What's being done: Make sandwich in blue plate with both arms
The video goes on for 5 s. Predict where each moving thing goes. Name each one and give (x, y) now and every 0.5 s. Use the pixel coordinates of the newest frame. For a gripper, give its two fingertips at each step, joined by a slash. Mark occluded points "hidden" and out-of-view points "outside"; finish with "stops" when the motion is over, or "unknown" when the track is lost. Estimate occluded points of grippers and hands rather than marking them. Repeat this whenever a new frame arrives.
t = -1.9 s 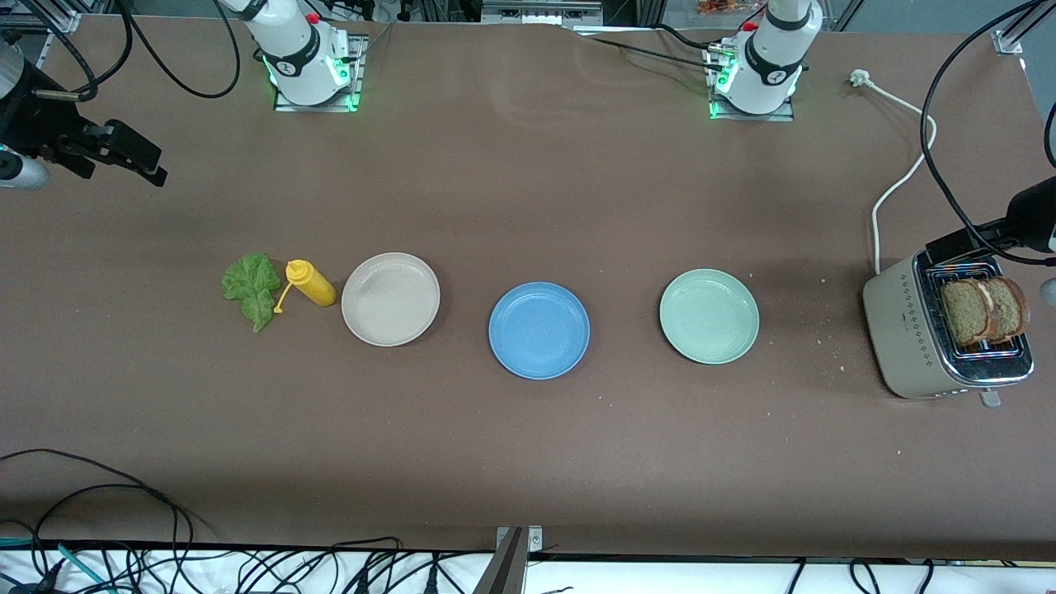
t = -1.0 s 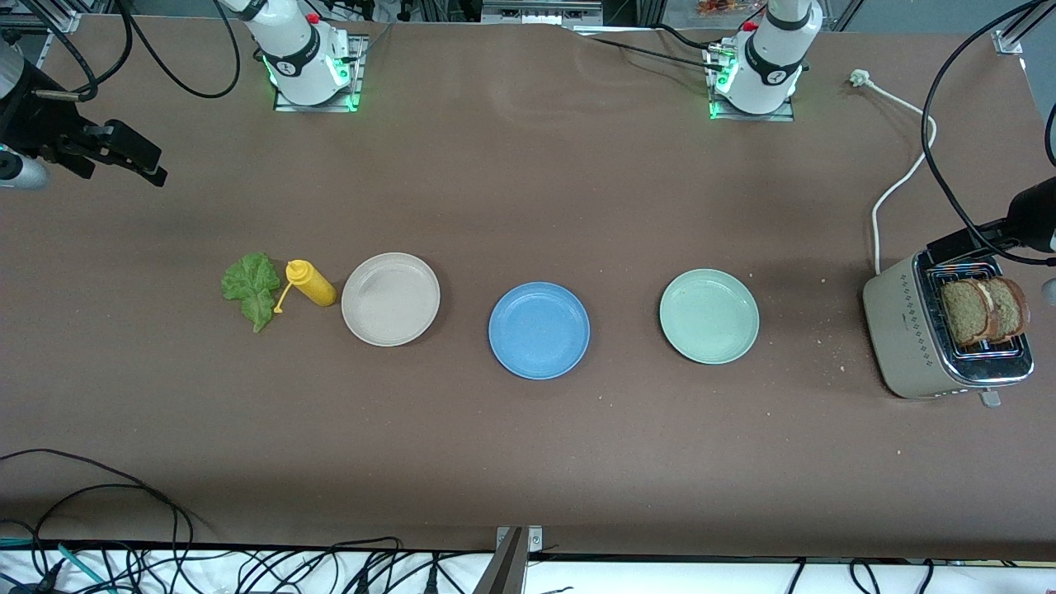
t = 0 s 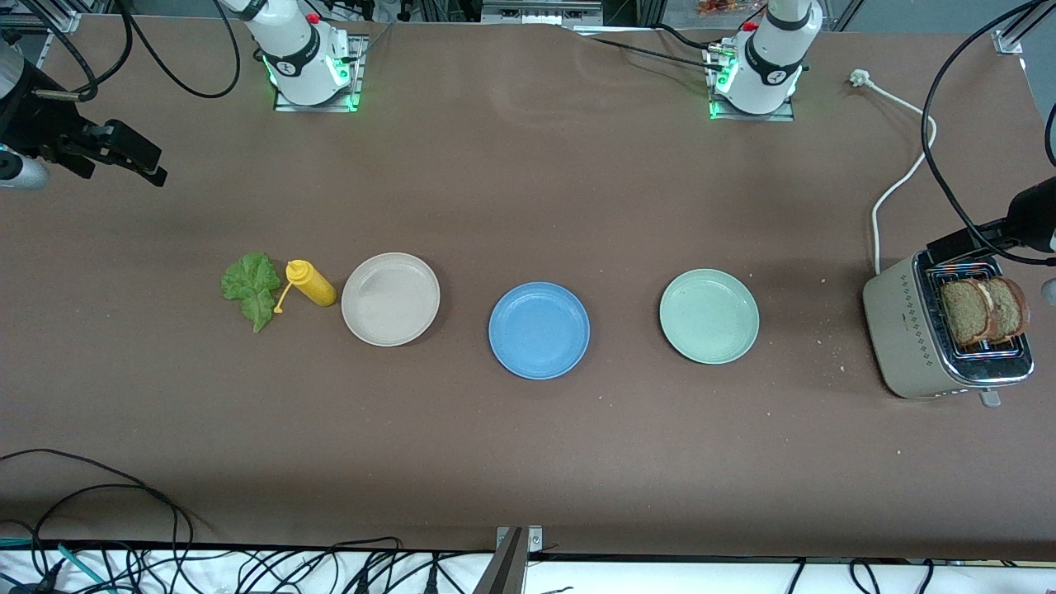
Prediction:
robot's left gripper: (923, 261)/(983, 248) (923, 261)/(982, 248) (923, 261)/(982, 248) (923, 261)/(982, 248) (923, 259)/(982, 246) (991, 254)/(1054, 238) (1004, 289)/outside (962, 299)/(1013, 289) (949, 299)/(995, 290) (949, 298)/(977, 292) (969, 298)/(977, 296)

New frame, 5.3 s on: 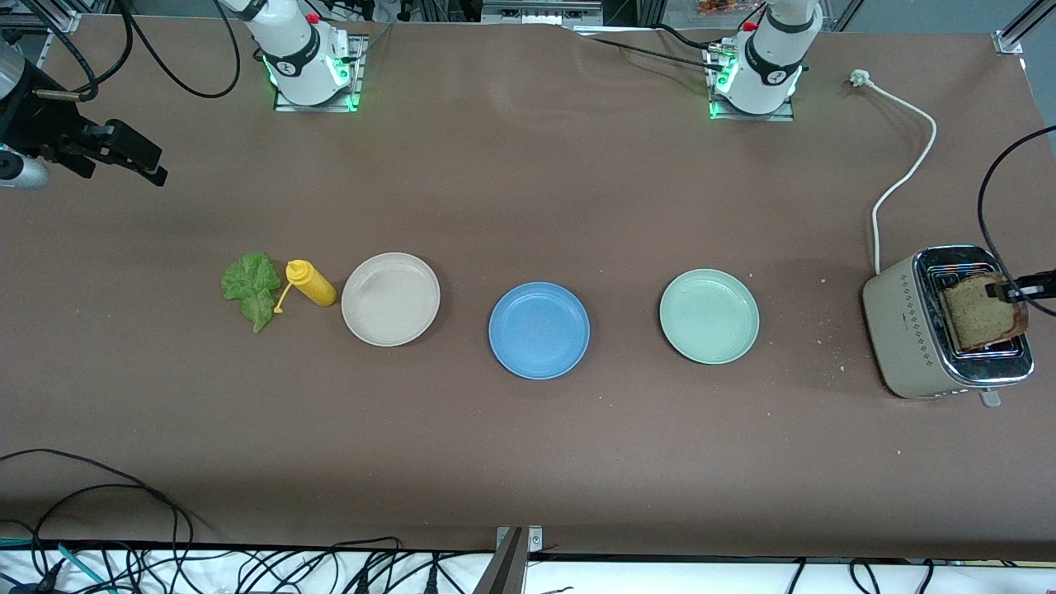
brown bread slice: (980, 312) (949, 288) (918, 264) (829, 279) (720, 309) (622, 319) (566, 321) (546, 329) (537, 331) (531, 337) (530, 339)
robot's left gripper: (990, 290)/(998, 288) (1028, 239)/(1034, 238) (948, 223)/(953, 221) (835, 260)/(839, 257) (712, 288)/(715, 284) (613, 295)/(615, 291) (554, 297)/(557, 293) (535, 304)/(538, 301) (524, 304)/(526, 301) (520, 314)/(522, 311) (514, 312)/(517, 309)

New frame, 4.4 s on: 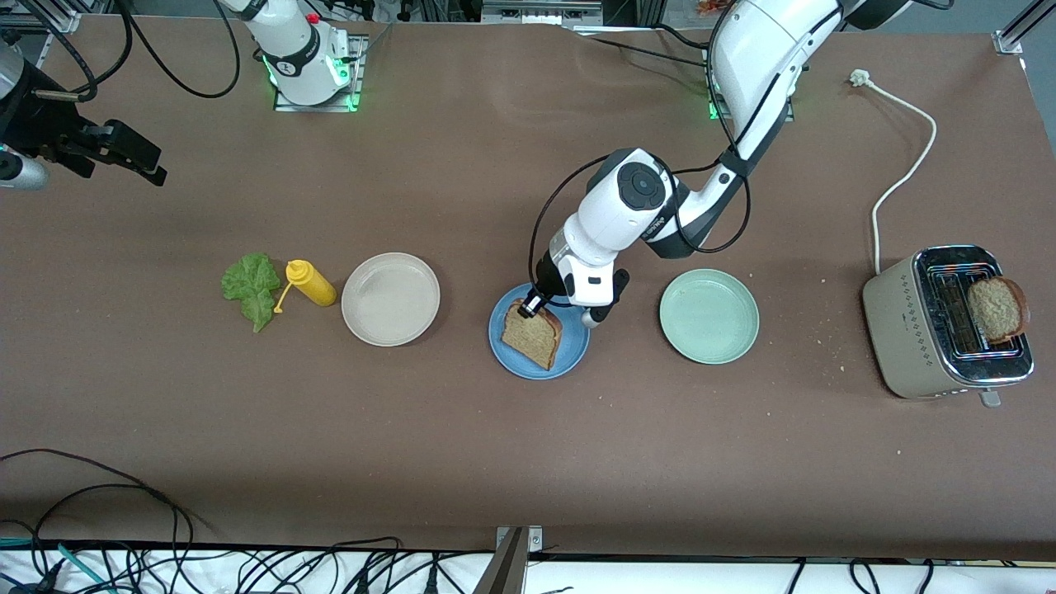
robot's left gripper: (521, 313)/(523, 310) (514, 312)/(517, 309) (519, 317)/(522, 314) (520, 319)/(524, 314) (519, 327)/(536, 305) (530, 318)/(556, 290) (550, 299)/(583, 272) (625, 298)/(664, 269) (742, 302)/(784, 270) (844, 280)/(894, 254) (896, 277)/(953, 259)
robot's right gripper: (93, 172)/(159, 179) (97, 170)/(162, 178) (103, 172)/(168, 180) (139, 184)/(201, 197) (119, 174)/(182, 189) (115, 174)/(176, 188) (125, 173)/(182, 187) (124, 185)/(184, 194) (116, 218)/(175, 223) (158, 253)/(208, 254) (203, 277)/(247, 277)

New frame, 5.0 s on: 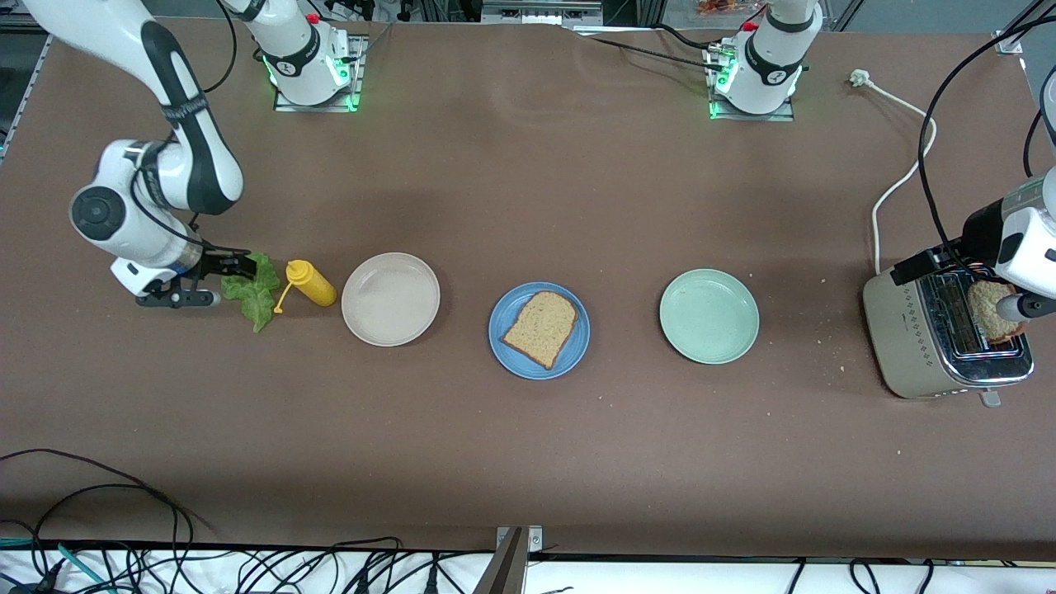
green lettuce leaf: (252, 289) (251, 287) (242, 289) (232, 262) (223, 233) (283, 229) (384, 260) (487, 305) (516, 329) (521, 348) (525, 362)
robot's right gripper: (201, 274)/(246, 274) (220, 289)/(252, 289) (231, 291)/(239, 290) (211, 272)/(216, 272) (183, 233)/(188, 232) (263, 219)/(268, 220) (383, 261)/(388, 262) (483, 302)/(486, 304) (516, 319)/(524, 327) (510, 310)/(539, 337) (494, 303)/(526, 331)

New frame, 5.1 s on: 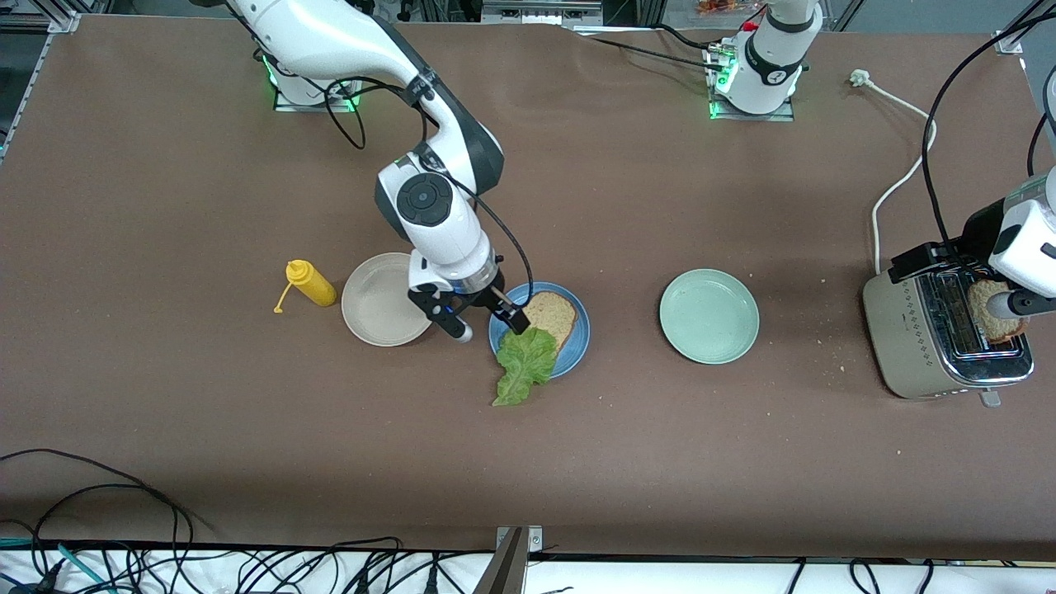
robot's right gripper: (486, 303)/(519, 331) (413, 301)/(458, 318) (319, 297)/(374, 295) (221, 267)/(275, 253) (183, 263)/(219, 235) (226, 283)/(245, 245) (253, 292)/(265, 249) (276, 307)/(283, 263) (303, 304)/(305, 261) (320, 297)/(321, 270) (317, 292)/(317, 286)

